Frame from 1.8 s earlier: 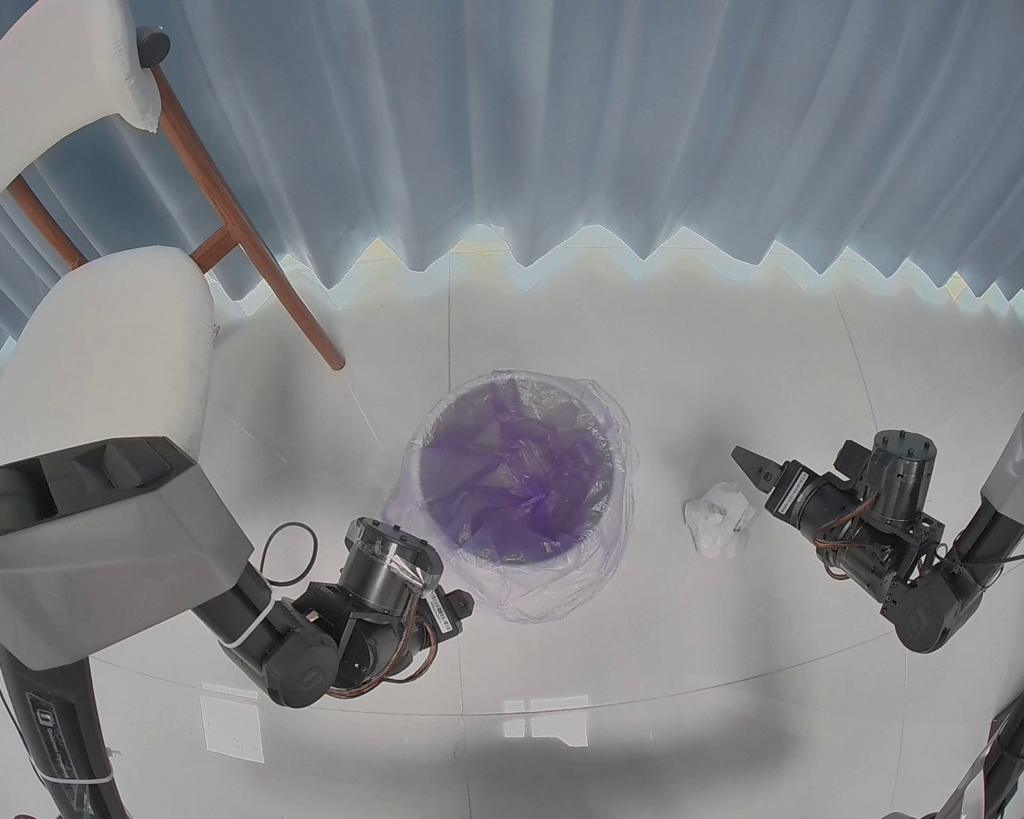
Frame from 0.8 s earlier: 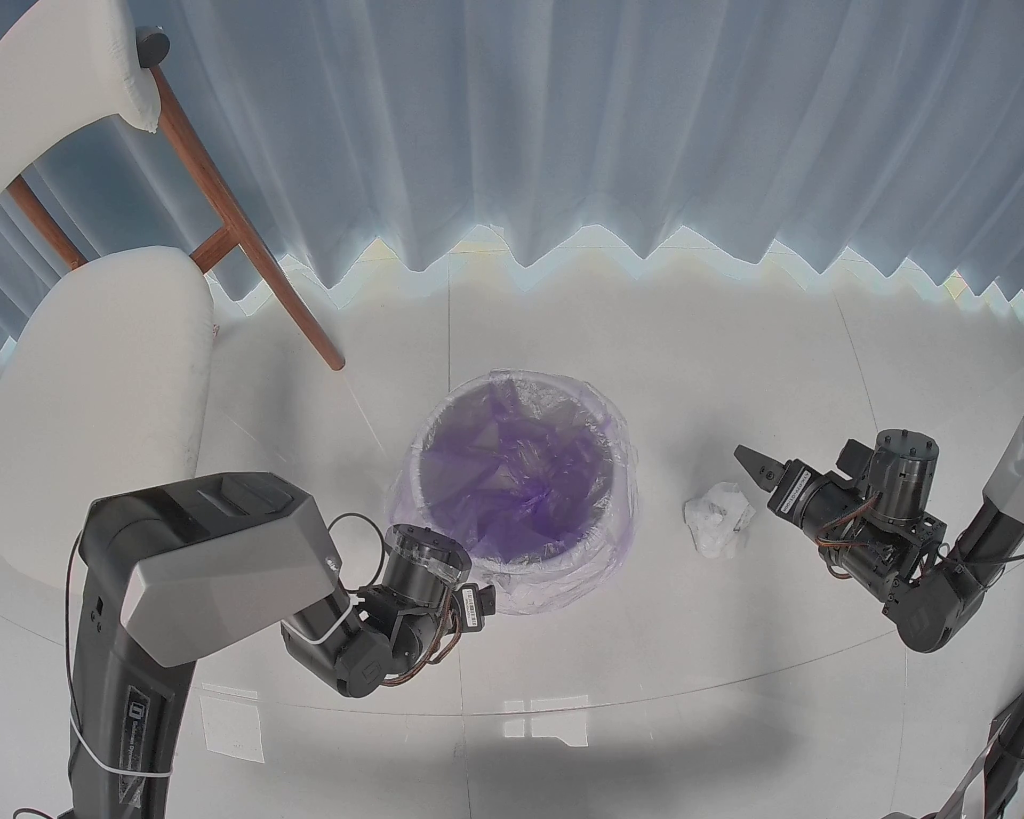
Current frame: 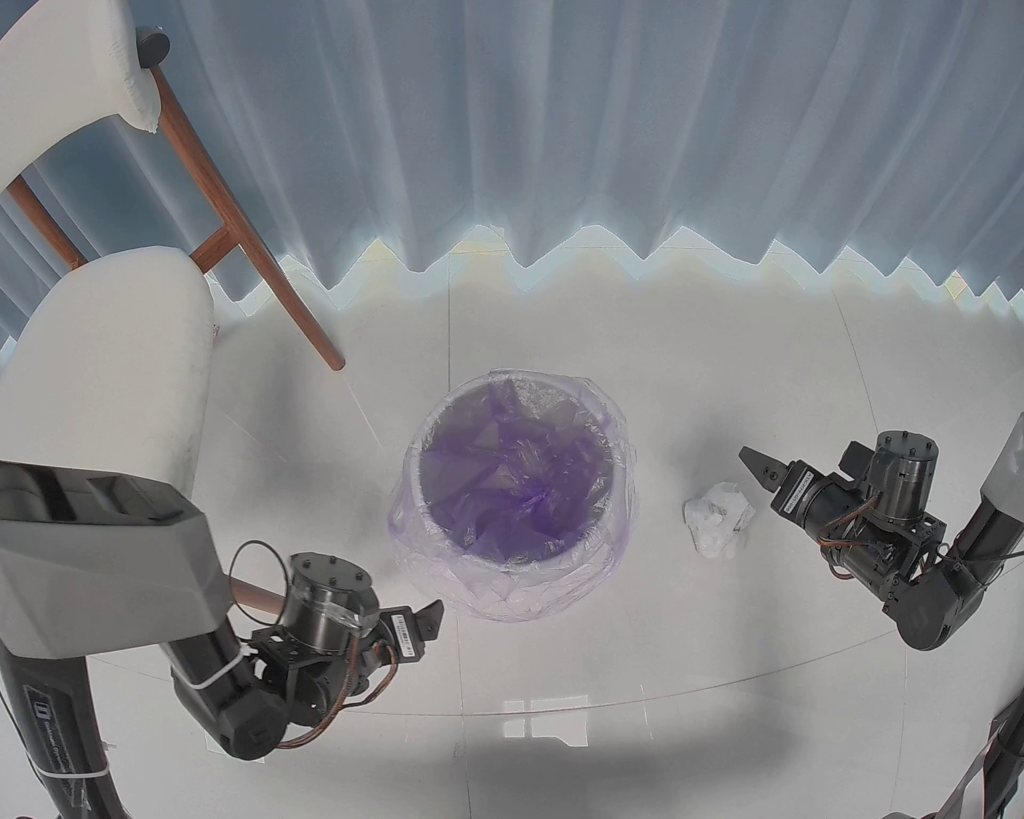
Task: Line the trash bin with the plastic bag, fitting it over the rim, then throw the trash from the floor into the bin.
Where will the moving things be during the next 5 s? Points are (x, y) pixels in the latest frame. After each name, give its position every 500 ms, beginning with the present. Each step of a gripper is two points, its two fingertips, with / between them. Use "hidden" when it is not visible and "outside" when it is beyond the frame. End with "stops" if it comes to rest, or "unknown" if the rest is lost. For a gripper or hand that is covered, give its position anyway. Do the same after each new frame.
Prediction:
robot's left gripper: (361, 616)/(438, 606) (304, 576)/(364, 535) (340, 547)/(394, 502) (344, 542)/(393, 501) (346, 551)/(396, 507) (333, 506)/(389, 448) (287, 546)/(345, 487) (252, 559)/(301, 501) (247, 568)/(295, 512) (245, 574)/(294, 520) (243, 583)/(293, 532)
robot's right gripper: (746, 456)/(796, 486) (744, 460)/(795, 490) (746, 461)/(797, 491) (746, 458)/(797, 488) (752, 462)/(802, 492) (766, 478)/(816, 509) (748, 502)/(799, 528) (650, 509)/(710, 545) (589, 477)/(646, 535) (561, 479)/(619, 534) (553, 476)/(606, 527)

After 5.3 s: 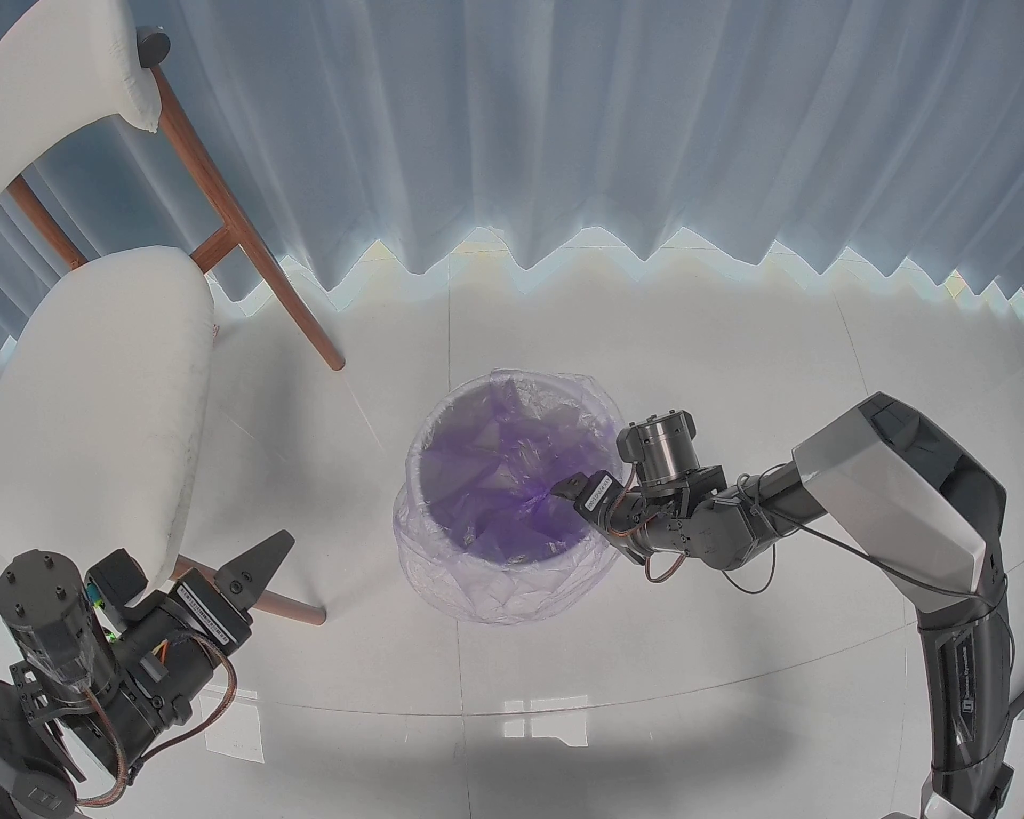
round trash bin: (517, 473) (512, 470) (512, 470) (514, 480) (518, 496) (535, 507) (552, 508) (551, 502) stops
purple plastic bag: (515, 491) (510, 487) (510, 488) (515, 496) (523, 509) (539, 516) (558, 517) (562, 508) (563, 499) (560, 504) (557, 509)
robot's left gripper: (239, 591)/(288, 541) (238, 592)/(286, 542) (234, 589)/(281, 538) (233, 588)/(279, 537) (233, 588)/(279, 536) (232, 588)/(278, 536) (236, 590)/(282, 540) (237, 591)/(283, 540) (272, 607)/(338, 581) (323, 620)/(400, 613) (354, 619)/(436, 627)
robot's right gripper: (557, 494)/(610, 541) (553, 487)/(612, 532) (537, 501)/(605, 540) (566, 521)/(575, 526) (600, 488)/(609, 487) (600, 470)/(608, 466) (617, 457)/(623, 452) (589, 454)/(642, 419) (614, 372)/(677, 373) (642, 393)/(704, 414) (687, 427)/(744, 456)

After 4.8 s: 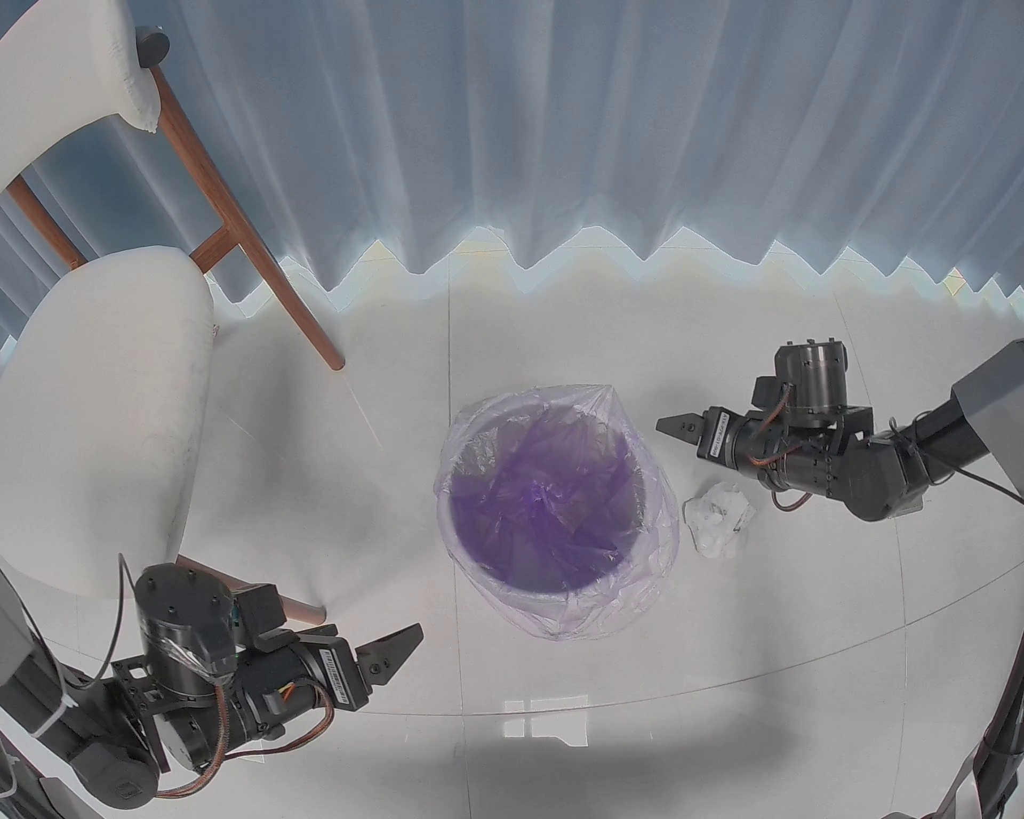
robot's left gripper: (337, 629)/(418, 631) (381, 614)/(462, 639) (412, 599)/(485, 628) (426, 566)/(496, 593) (420, 553)/(487, 576) (406, 579)/(470, 600) (396, 562)/(461, 588) (410, 524)/(466, 575) (432, 513)/(480, 570) (436, 537)/(479, 591) (419, 540)/(462, 594)
robot's right gripper: (663, 430)/(723, 452) (732, 418)/(784, 454) (758, 420)/(808, 458) (761, 417)/(810, 455) (767, 421)/(816, 459) (768, 429)/(818, 467) (769, 438)/(818, 475) (765, 447)/(815, 484) (766, 453)/(816, 489) stops

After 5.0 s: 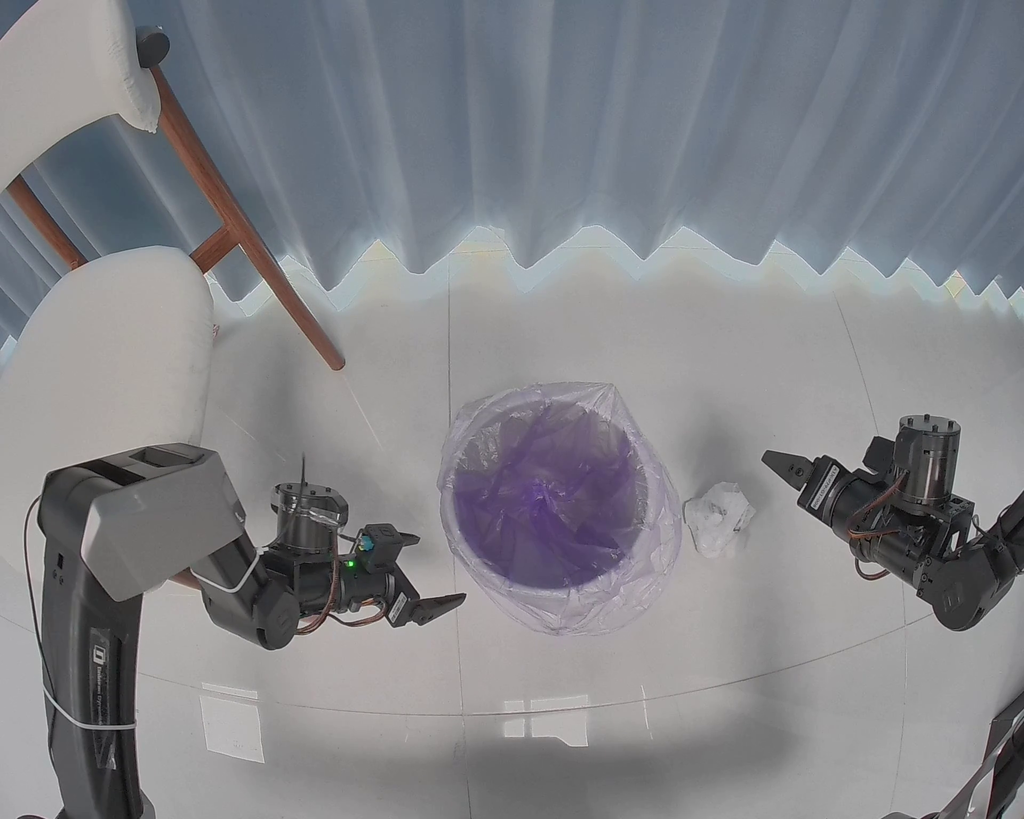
robot's left gripper: (419, 540)/(462, 594) (410, 516)/(466, 559) (414, 508)/(472, 547) (418, 512)/(474, 548) (399, 521)/(459, 560) (328, 481)/(404, 514) (252, 441)/(331, 460) (200, 432)/(276, 449) (162, 458)/(235, 478) (154, 451)/(226, 471) (158, 473)/(230, 496)
robot's right gripper: (768, 460)/(818, 495) (765, 462)/(815, 497) (764, 467)/(814, 501) (766, 468)/(816, 503) (766, 475)/(815, 511) (735, 513)/(787, 540) (673, 516)/(728, 532) (647, 523)/(702, 533) (636, 528)/(691, 534) (650, 522)/(705, 534) (719, 468)/(770, 493)

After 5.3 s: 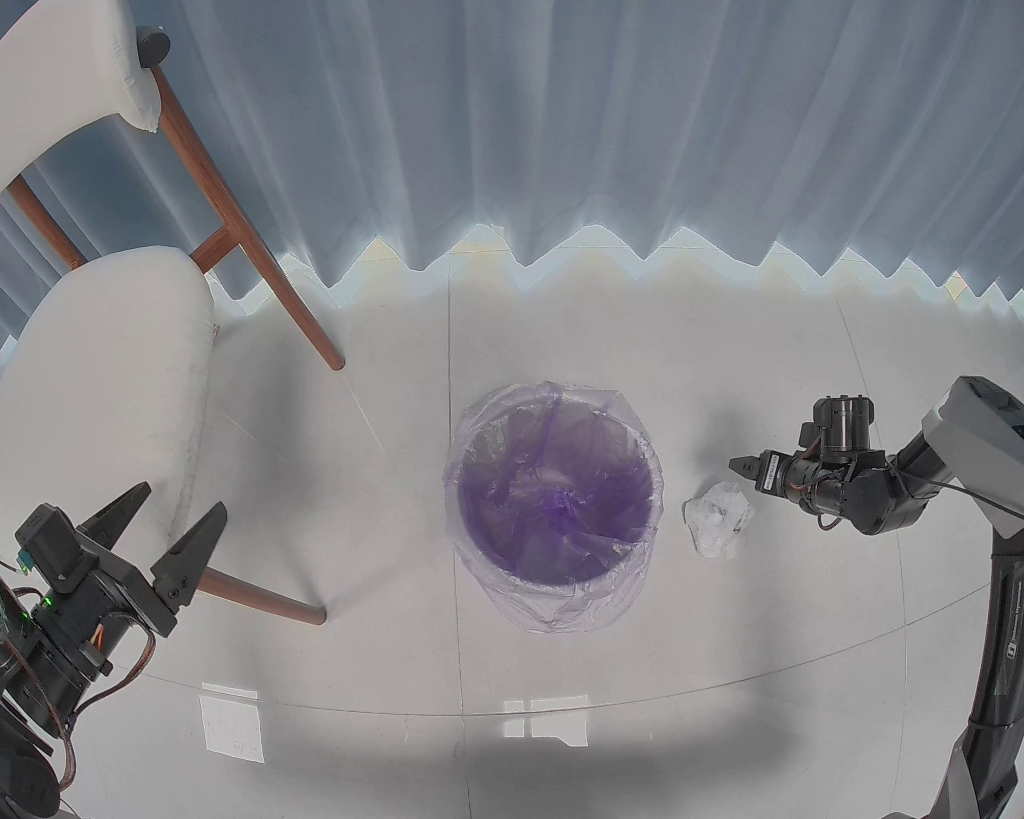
crumpled white paper: (718, 520) (718, 520) (719, 523) (732, 497) (741, 456) (699, 444) (658, 431) (618, 430) (574, 481) (563, 481) (561, 499)
robot's left gripper: (147, 487)/(219, 510) (74, 474)/(142, 479) (50, 530)/(118, 538) (30, 590)/(98, 610) (34, 631)/(106, 660) (40, 674)/(116, 713) (41, 681)/(116, 722) (49, 689)/(126, 731) (47, 691)/(121, 727) (45, 688)/(118, 724) (37, 679)/(109, 716)
robot's right gripper: (737, 466)/(789, 479) (719, 483)/(769, 489) (712, 499)/(751, 501) (736, 492)/(741, 493) (764, 414)/(769, 416) (729, 353)/(735, 355) (675, 365)/(681, 366) (631, 396)/(638, 395) (585, 453)/(592, 452) (573, 454)/(579, 452) (542, 445)/(605, 433)

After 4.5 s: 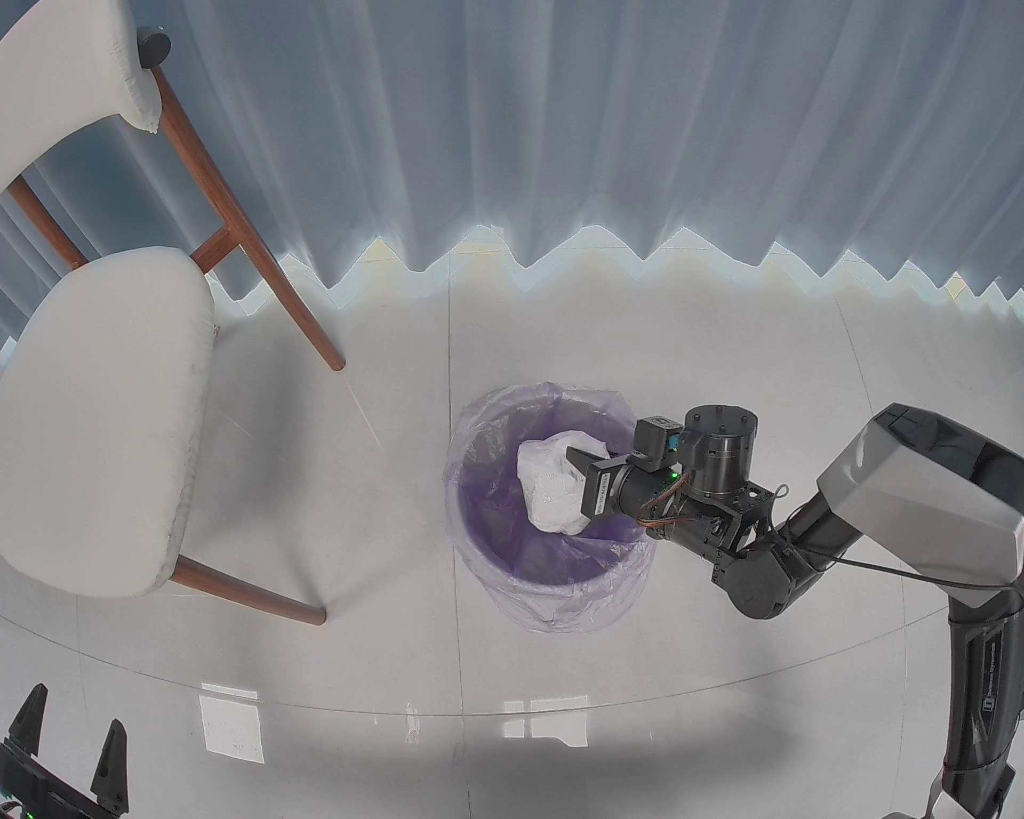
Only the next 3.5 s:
crumpled white paper: (563, 481) (561, 499) (560, 510) stops
robot's right gripper: (573, 454)/(579, 452) (542, 445)/(605, 433) (625, 388)/(696, 384) (873, 394)/(926, 404) (965, 601)/(1012, 574) (968, 673)/(1022, 646) (957, 691)/(1012, 651) (964, 686)/(1018, 650)

